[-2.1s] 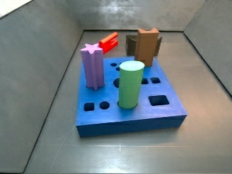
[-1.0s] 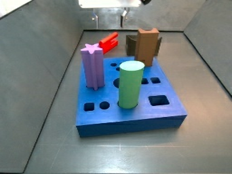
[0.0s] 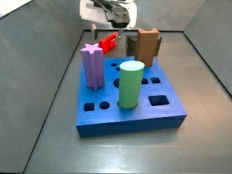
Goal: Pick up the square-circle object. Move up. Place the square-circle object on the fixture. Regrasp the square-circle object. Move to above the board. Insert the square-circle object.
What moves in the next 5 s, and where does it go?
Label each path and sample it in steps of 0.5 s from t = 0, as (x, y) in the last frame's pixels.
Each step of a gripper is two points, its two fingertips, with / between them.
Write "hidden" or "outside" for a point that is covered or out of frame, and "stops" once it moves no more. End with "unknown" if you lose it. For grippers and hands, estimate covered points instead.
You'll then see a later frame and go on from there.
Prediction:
red square-circle peg: (108, 43) (108, 43) (105, 42) (105, 41) (104, 40) (105, 29) (105, 17) (104, 4) hidden hidden hidden
gripper: (117, 44)/(98, 40) (110, 50)/(91, 46) (105, 49)/(97, 48) (106, 49)/(97, 47) (105, 48)/(96, 46) (105, 37)/(96, 35) (105, 25)/(96, 23) (104, 7)/(94, 6) outside outside outside

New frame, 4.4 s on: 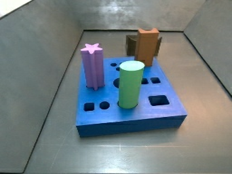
red square-circle peg: hidden hidden (136, 0) (144, 4) (145, 7) (145, 20) (144, 35) (144, 38) stops
gripper: outside outside outside (154, 5)/(143, 6) (154, 5)/(142, 5) (151, 25)/(141, 25) (151, 32)/(141, 32) (156, 33)/(137, 33) (162, 19)/(138, 19) (166, 2)/(140, 1) (167, 1)/outside

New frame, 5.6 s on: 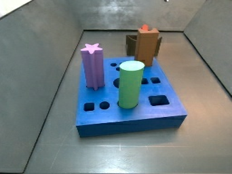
red square-circle peg: (144, 38) (144, 38) (144, 38) (144, 38) (144, 38) (144, 38) (144, 38) (144, 38) (145, 35) (149, 23) (157, 5)
gripper: (165, 2)/outside (164, 0)/outside outside outside outside (157, 9)/(133, 8) (154, 26)/(132, 26) (154, 31)/(133, 31) (154, 31)/(133, 31) (155, 19)/(145, 19) outside

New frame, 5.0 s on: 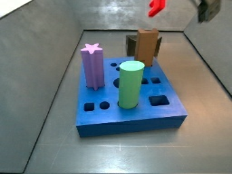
red square-circle peg: (157, 5) hidden hidden (141, 0) (123, 2) (117, 3) (119, 0) (114, 0) (115, 1) (116, 3) (117, 6)

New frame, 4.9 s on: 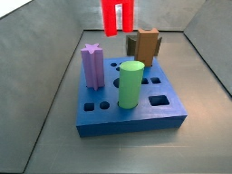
red square-circle peg: (117, 4) (115, 17) (113, 31) (106, 30) (96, 30) (95, 46) (95, 58) (88, 71) (83, 78) (82, 82) (86, 86)
gripper: outside outside (127, 20)/(124, 10) (118, 20)/(116, 10) (102, 8)/outside (111, 39)/(112, 27) (102, 51)/(101, 39) (103, 63)/(102, 50) (89, 74)/(90, 60) (87, 78)/(88, 65) (94, 84)/(94, 71)

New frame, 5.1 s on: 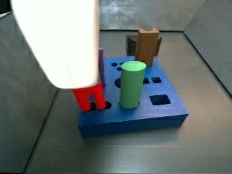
red square-circle peg: (87, 86) (94, 84) (95, 83) (98, 85) (95, 85) (97, 86) (94, 89) (93, 95) (94, 95) (92, 97) (89, 101)
blue board with holes: (129, 93) (129, 93) (129, 93) (129, 93) (129, 93) (129, 93) (129, 93) (128, 94) (126, 91) (123, 92) (119, 93)
green cylinder peg: (132, 85) (132, 85) (132, 85) (132, 85) (132, 85) (132, 85) (132, 85) (130, 85) (128, 82) (125, 83) (121, 83)
brown arch peg: (147, 47) (147, 47) (147, 47) (147, 47) (147, 47) (147, 47) (147, 47) (146, 48) (148, 47) (143, 46) (137, 46)
gripper: (96, 84)/(96, 71) (105, 81)/(104, 69) (107, 81)/(105, 69) (111, 83)/(109, 70) (107, 82)/(105, 70) (109, 83)/(108, 71) (105, 86)/(103, 73) (104, 93)/(102, 80) (104, 95)/(103, 83) (104, 95)/(102, 83) (99, 100)/(95, 88)

